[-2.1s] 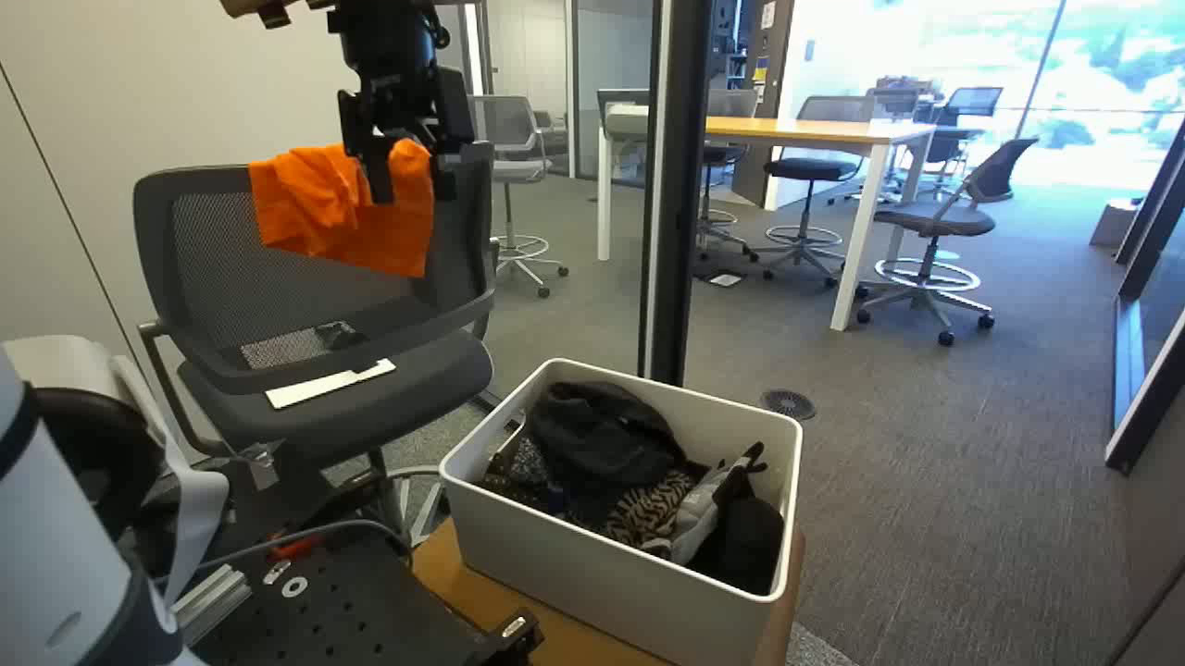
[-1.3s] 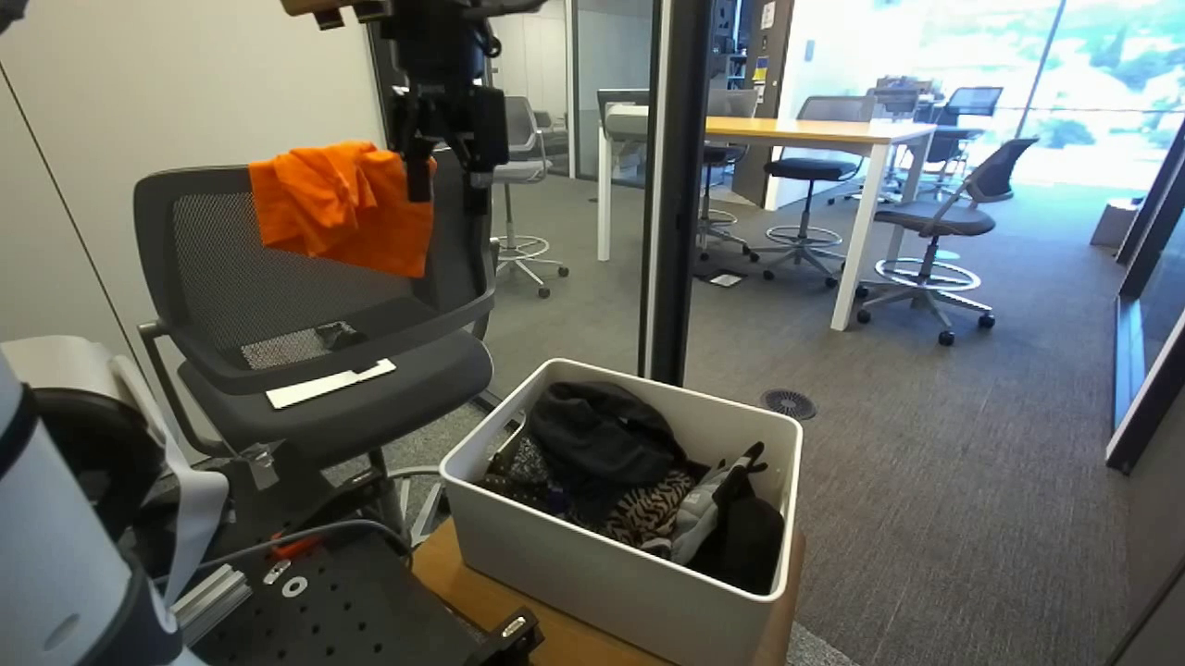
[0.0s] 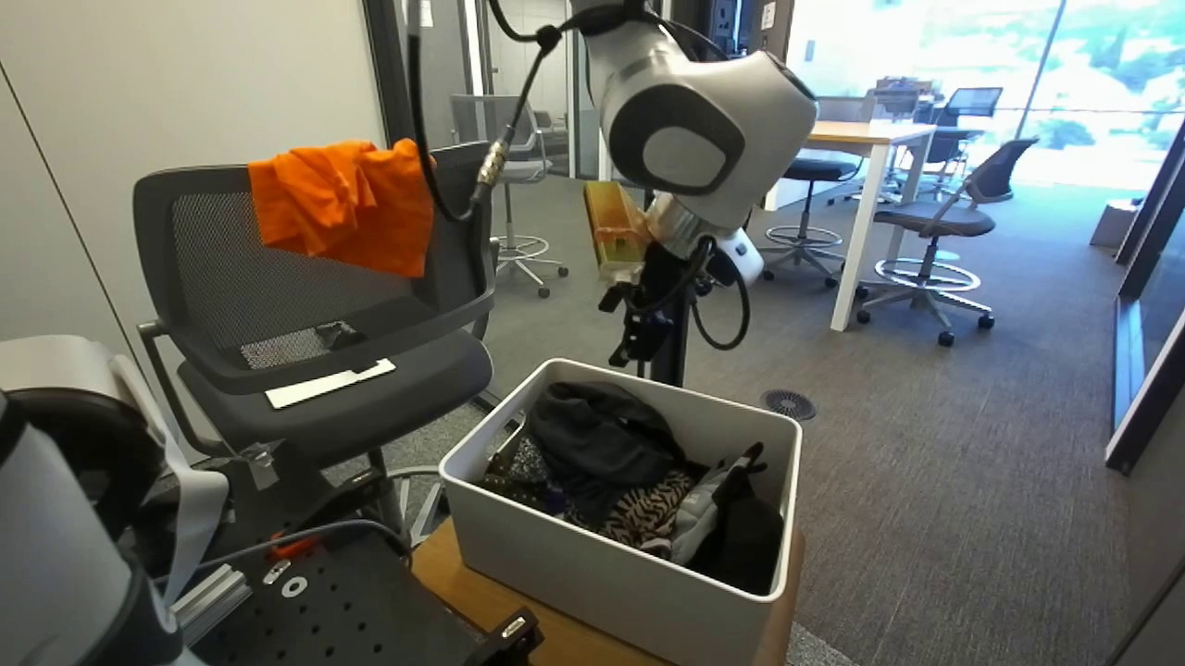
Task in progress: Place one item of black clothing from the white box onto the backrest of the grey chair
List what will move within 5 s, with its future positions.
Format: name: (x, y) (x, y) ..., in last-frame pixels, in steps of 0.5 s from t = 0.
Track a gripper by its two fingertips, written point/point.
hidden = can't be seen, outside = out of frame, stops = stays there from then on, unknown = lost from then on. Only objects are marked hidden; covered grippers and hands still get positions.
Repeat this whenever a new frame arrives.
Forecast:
black garment: (602, 446) (602, 446) (602, 446) (602, 446) (600, 444) (603, 443) (604, 442) (610, 411) (611, 320) (592, 207) (500, 135)
gripper: (613, 362)/(603, 312) (631, 402)/(622, 352) (650, 427)/(635, 372) (644, 438)/(623, 383) (628, 432)/(608, 379) (616, 426)/(607, 398) (612, 415)/(610, 409) (619, 373)/(617, 367) (624, 267)/(621, 262) (590, 151)/(585, 147) (491, 67)/(484, 65)

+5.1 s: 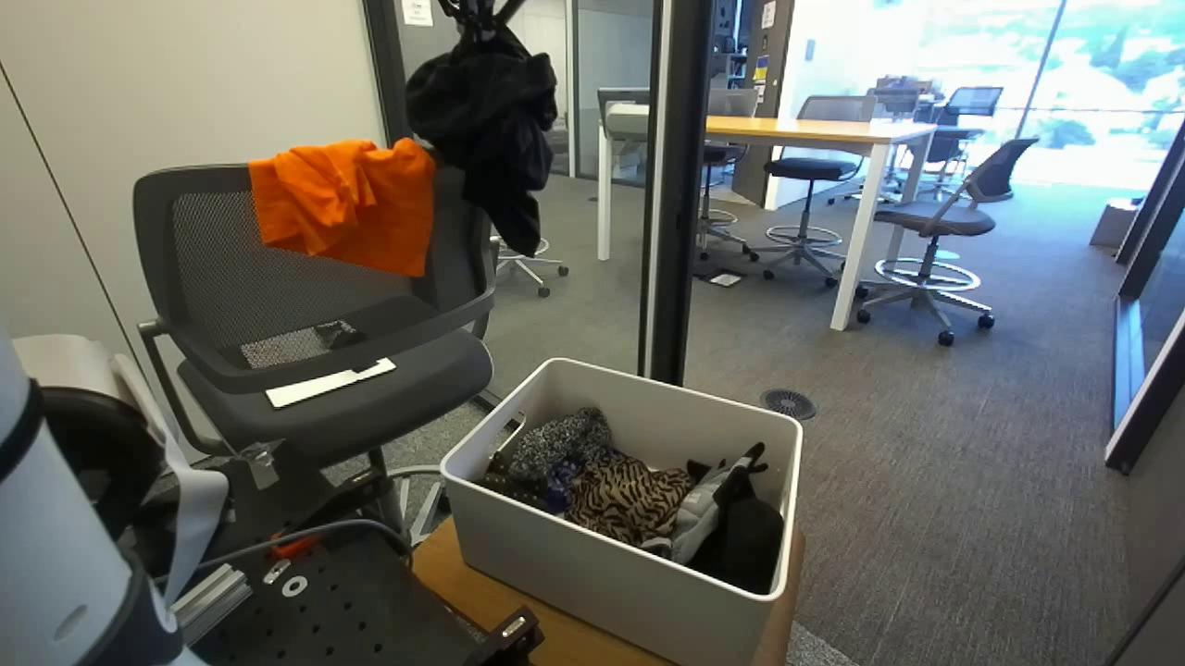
black garment: (487, 126) (475, 133) (462, 140) (459, 147) (462, 160) (461, 170) stops
gripper: (475, 60)/(468, 58) (405, 73)/(397, 72) (430, 102)/(424, 100) (444, 97)/(426, 92) (462, 87)/(412, 72) (483, 75)/(425, 59) outside outside (586, 4)/outside (577, 74)/(451, 40) (536, 120)/(357, 101)

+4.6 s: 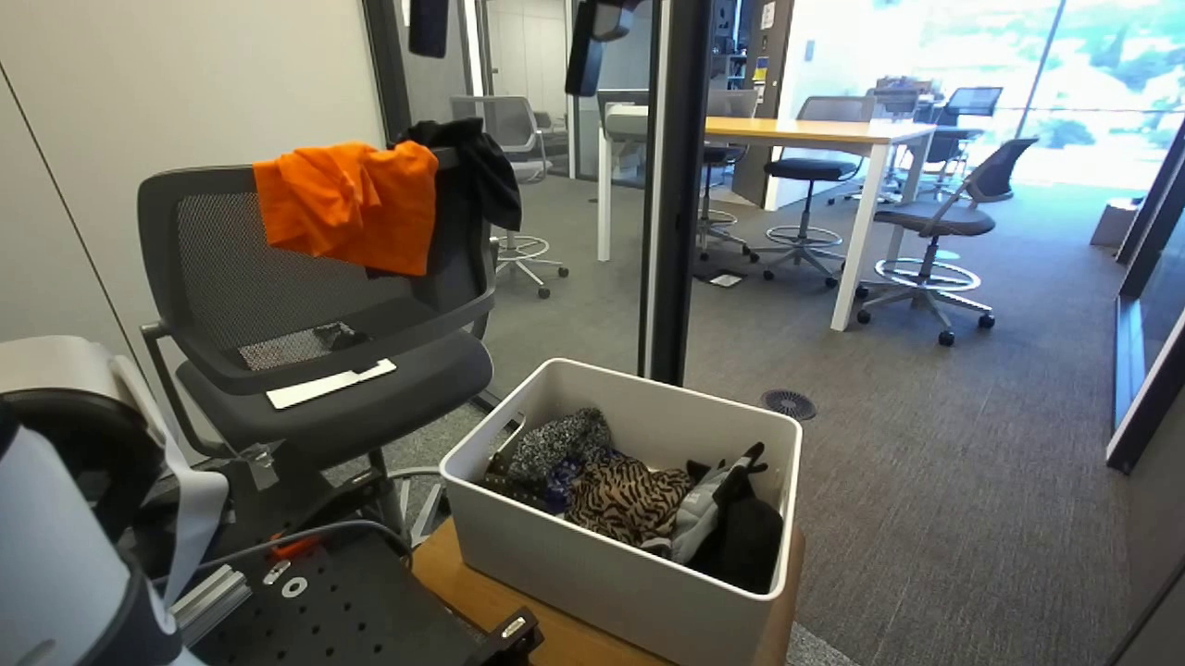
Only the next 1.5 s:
gripper: (574, 91)/(434, 55) (523, 118)/(343, 104) (487, 112)/(316, 105) (487, 113)/(316, 106)

